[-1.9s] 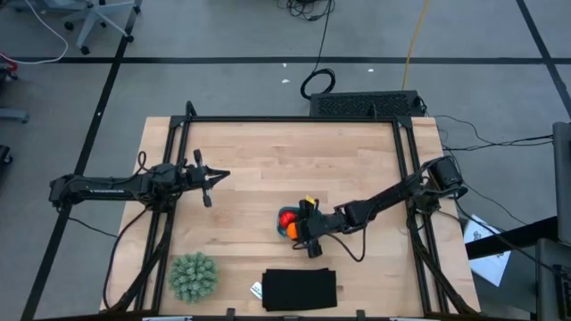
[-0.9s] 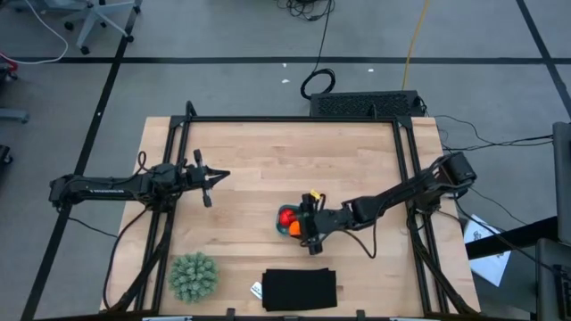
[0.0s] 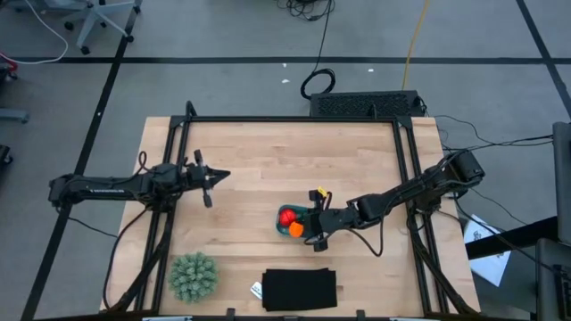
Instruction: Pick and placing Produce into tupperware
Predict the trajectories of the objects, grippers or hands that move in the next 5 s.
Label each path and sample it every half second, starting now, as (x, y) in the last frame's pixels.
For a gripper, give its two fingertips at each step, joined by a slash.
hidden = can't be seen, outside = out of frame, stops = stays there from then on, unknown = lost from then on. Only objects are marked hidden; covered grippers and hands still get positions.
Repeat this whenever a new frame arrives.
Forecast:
robot's left gripper: (230, 172)/(231, 173) (236, 174)/(236, 175) (236, 174)/(237, 175) (251, 181)/(251, 182) (270, 188)/(270, 189) (279, 200)/(279, 201) (285, 203)/(285, 204) (285, 208)/(285, 209) (285, 197)/(285, 199) (261, 190)/(261, 190) (250, 189)/(250, 189)
robot's right gripper: (295, 220)/(295, 220) (301, 213)/(301, 213) (333, 186)/(333, 186) (336, 184)/(336, 184) (335, 185)/(335, 185) (335, 185)/(335, 185) (335, 186)/(335, 186) (335, 186)/(335, 186) (335, 188)/(335, 188) (338, 185)/(338, 185) (346, 181)/(346, 181)

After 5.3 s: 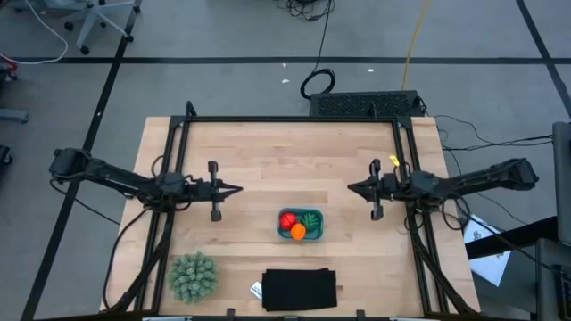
robot's left gripper: (244, 190)/(244, 190) (233, 185)/(233, 185) (225, 191)/(225, 191) (223, 193)/(223, 193) (225, 193)/(225, 193) (225, 192)/(225, 192) (224, 195)/(224, 195) (226, 190)/(226, 190) stops
robot's right gripper: (348, 185)/(348, 185) (356, 188)/(356, 188) (361, 188)/(361, 188) (366, 185)/(366, 185) (369, 182)/(369, 182) (366, 184)/(366, 184) (362, 185)/(362, 185) stops

